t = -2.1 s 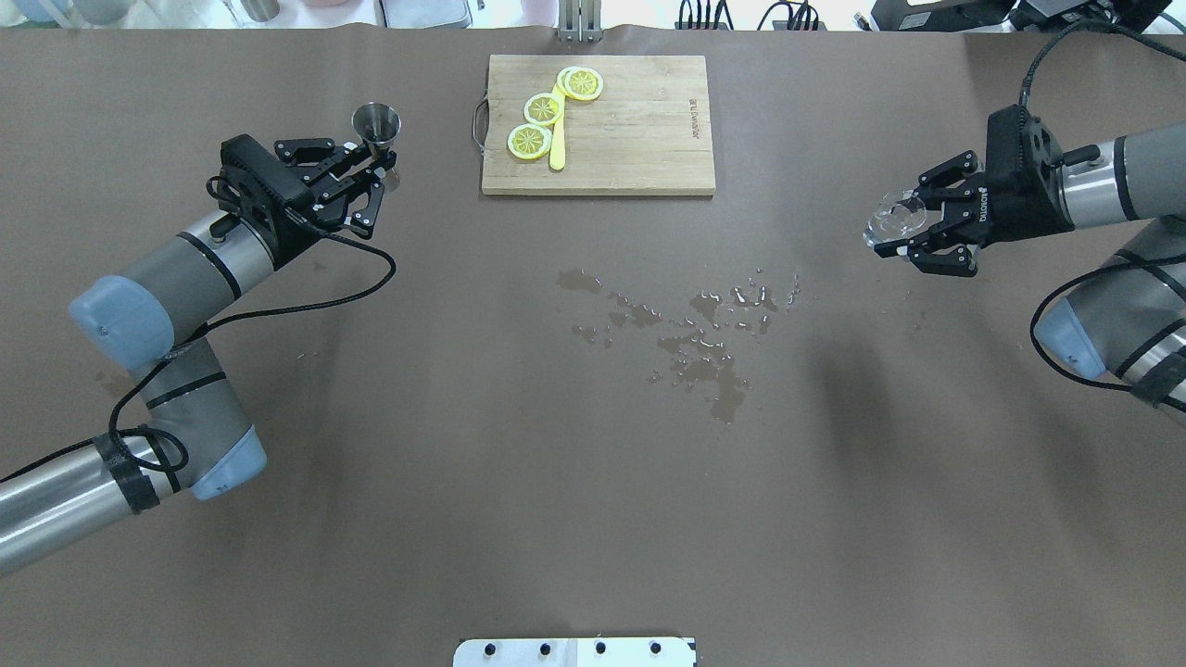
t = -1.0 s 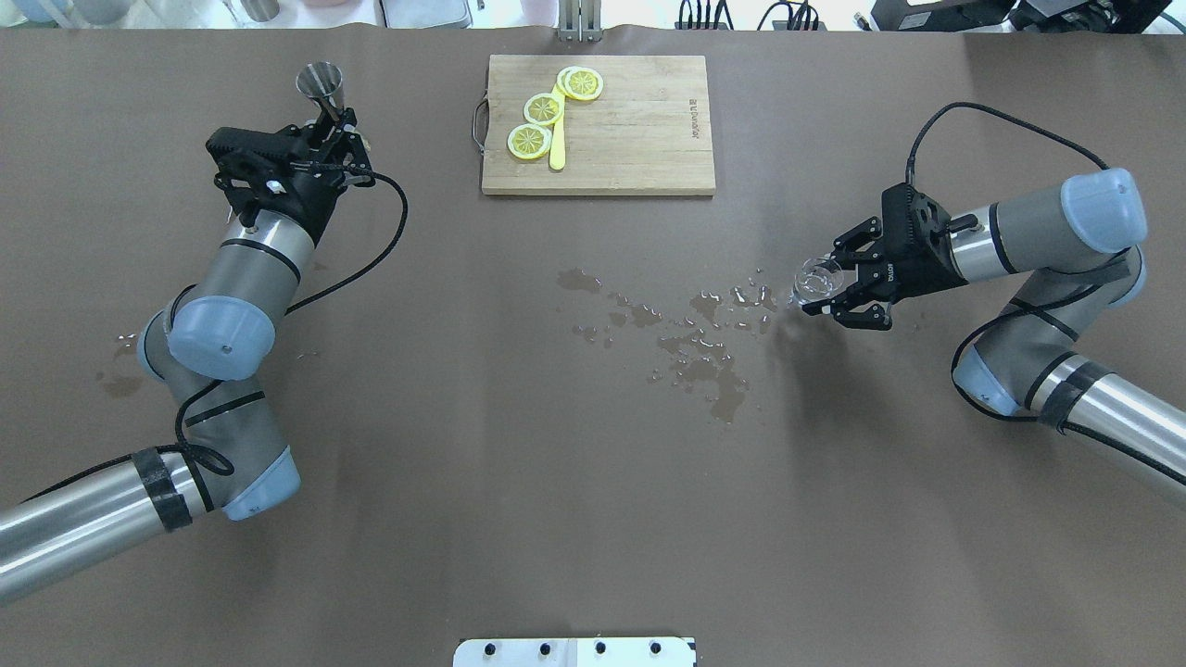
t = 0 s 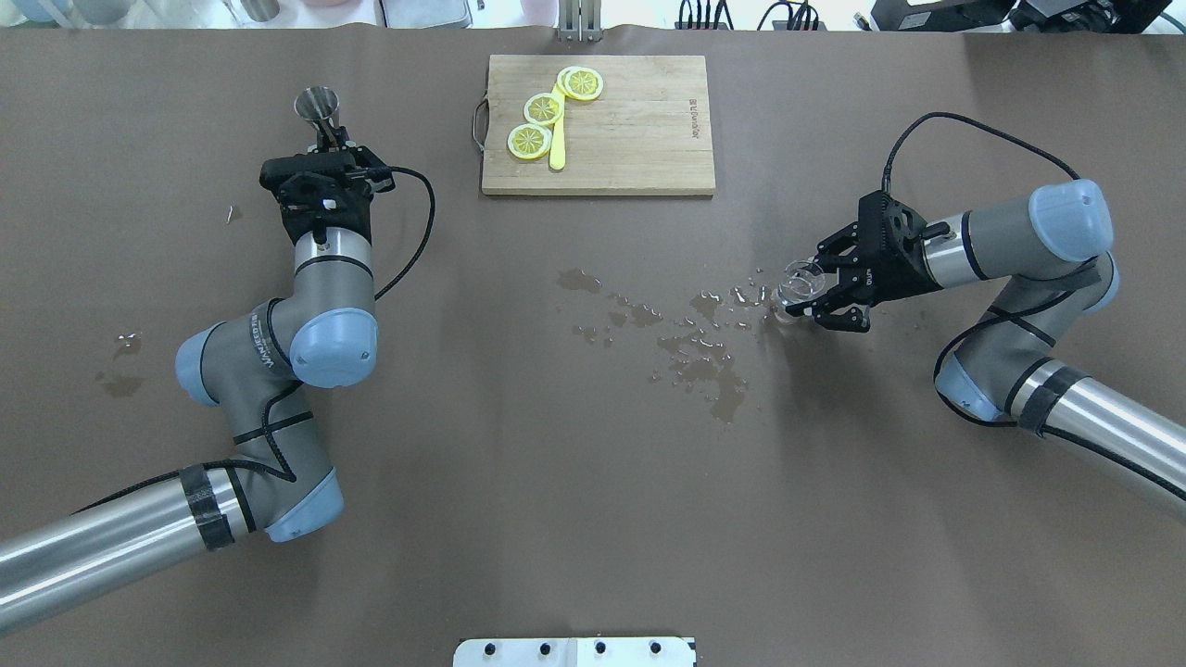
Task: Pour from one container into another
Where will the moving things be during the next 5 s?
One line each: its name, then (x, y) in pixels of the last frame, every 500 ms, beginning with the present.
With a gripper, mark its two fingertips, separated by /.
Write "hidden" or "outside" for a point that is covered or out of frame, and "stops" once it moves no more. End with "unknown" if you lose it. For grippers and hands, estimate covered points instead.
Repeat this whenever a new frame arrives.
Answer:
steel jigger: (326, 120) (360, 139) (364, 155) (368, 176) (373, 191) (376, 195) stops
robot's left gripper: (328, 135)/(344, 133) (358, 150)/(373, 148) (365, 165)/(380, 162) (364, 182)/(379, 178) (372, 202)/(387, 198) (374, 205)/(389, 201) (371, 206)/(394, 200) (361, 213)/(407, 202) (361, 229)/(428, 215) (350, 257)/(421, 245) (286, 249)/(369, 244)
robot's right gripper: (788, 311)/(790, 279) (785, 307)/(788, 276) (786, 306)/(788, 274) (785, 311)/(788, 274) (785, 313)/(787, 276) (790, 323)/(793, 265) (790, 321)/(793, 263) (796, 303)/(800, 244) (796, 292)/(801, 232) (800, 281)/(806, 221) (809, 256)/(820, 198)

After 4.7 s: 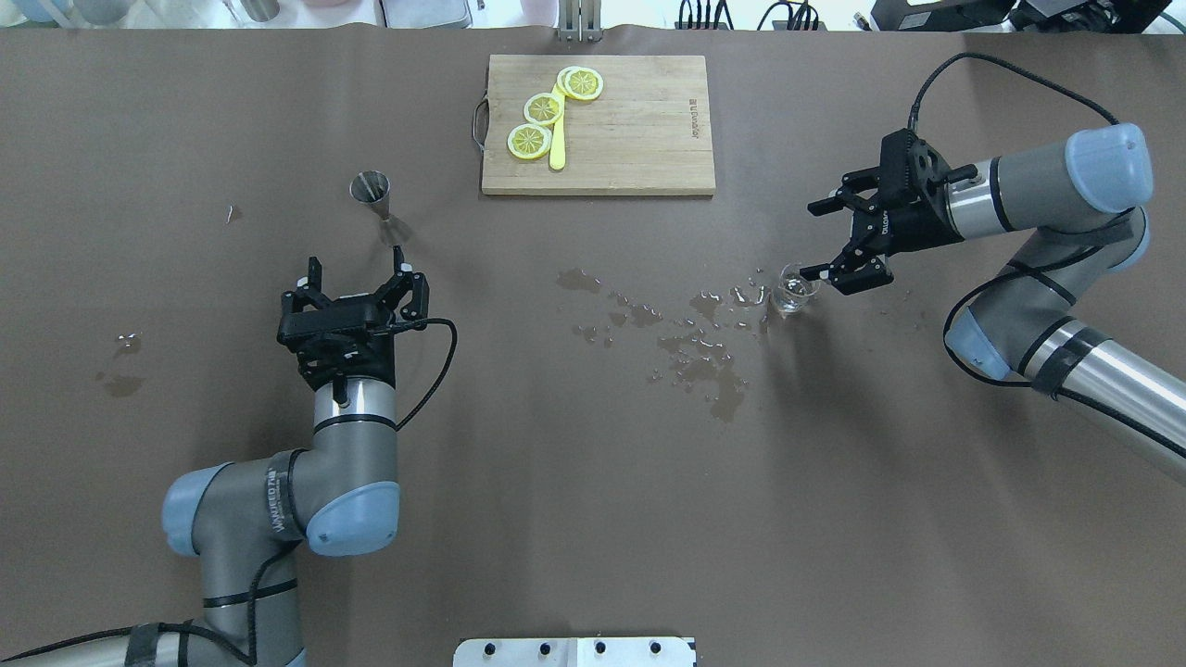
robot's left gripper: (327, 261)/(402, 250) (266, 236)/(354, 240) (249, 188)/(330, 228) (189, 211)/(253, 258) (68, 244)/(129, 271) outside/(11, 265) outside outside outside outside outside
robot's right gripper: (802, 274)/(809, 214) (818, 240)/(833, 184) (862, 200)/(891, 152) (930, 178)/(974, 140) (1022, 172)/(1081, 146) (1092, 172)/(1157, 153) outside outside stops

